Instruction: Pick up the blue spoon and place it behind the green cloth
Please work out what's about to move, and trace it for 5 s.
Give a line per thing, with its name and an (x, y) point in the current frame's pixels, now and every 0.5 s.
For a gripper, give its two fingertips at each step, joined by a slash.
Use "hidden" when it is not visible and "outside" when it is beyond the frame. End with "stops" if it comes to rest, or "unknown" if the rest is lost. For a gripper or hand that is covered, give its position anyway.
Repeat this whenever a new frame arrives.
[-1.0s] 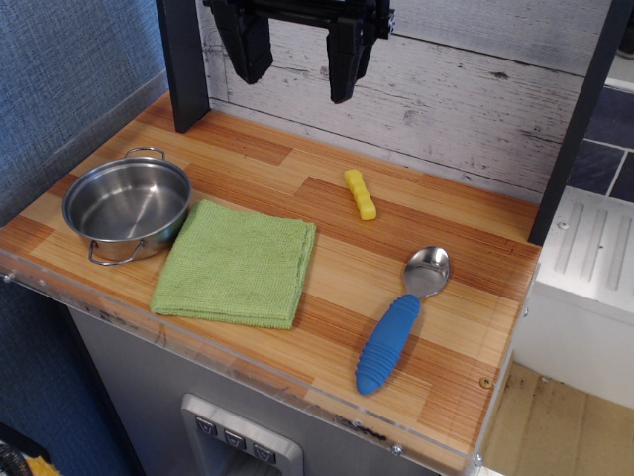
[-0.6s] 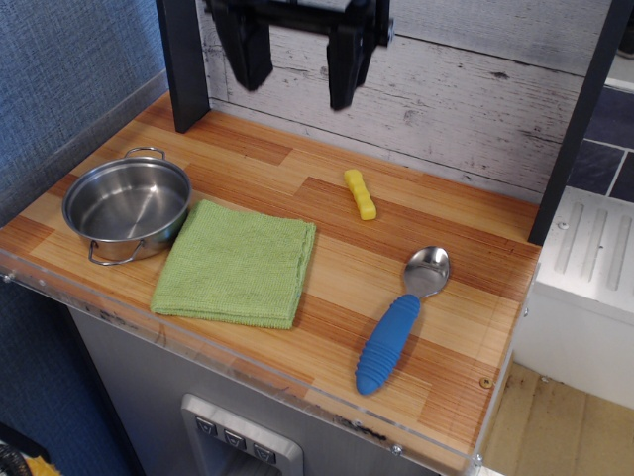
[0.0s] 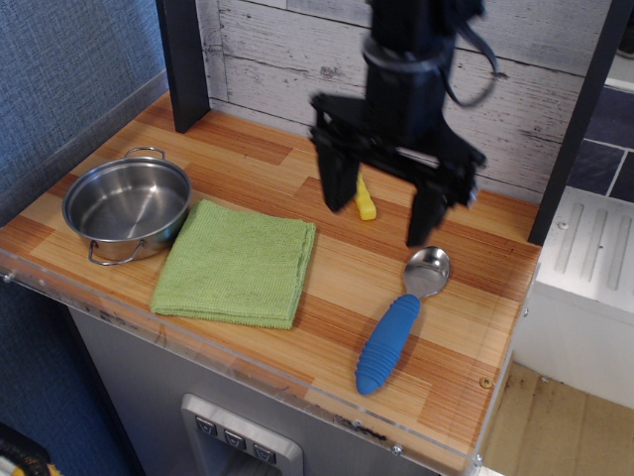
blue-handled spoon: (401, 320) (401, 320) (401, 320) (399, 327) (396, 313) (391, 236) (333, 188) (287, 152) (260, 146) (259, 157) (258, 168)
black robot gripper: (336, 209)/(415, 246) (354, 283)/(419, 323) (379, 318)/(426, 349) (380, 327)/(414, 352) (376, 311)/(416, 329) (367, 243)/(413, 241) (310, 200)/(349, 187) (266, 166)/(298, 148) (244, 162)/(269, 143) (242, 172)/(275, 151) (240, 183)/(280, 160)

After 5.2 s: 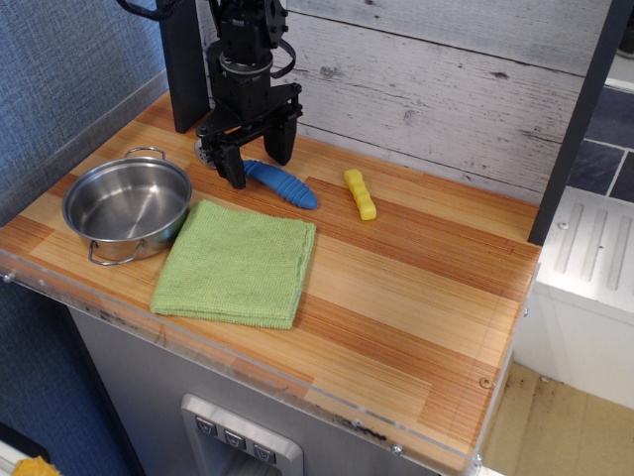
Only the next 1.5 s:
black robot gripper: (239, 187)/(282, 164) (236, 160)/(288, 132) (233, 118)/(292, 86) (232, 105)/(292, 71)

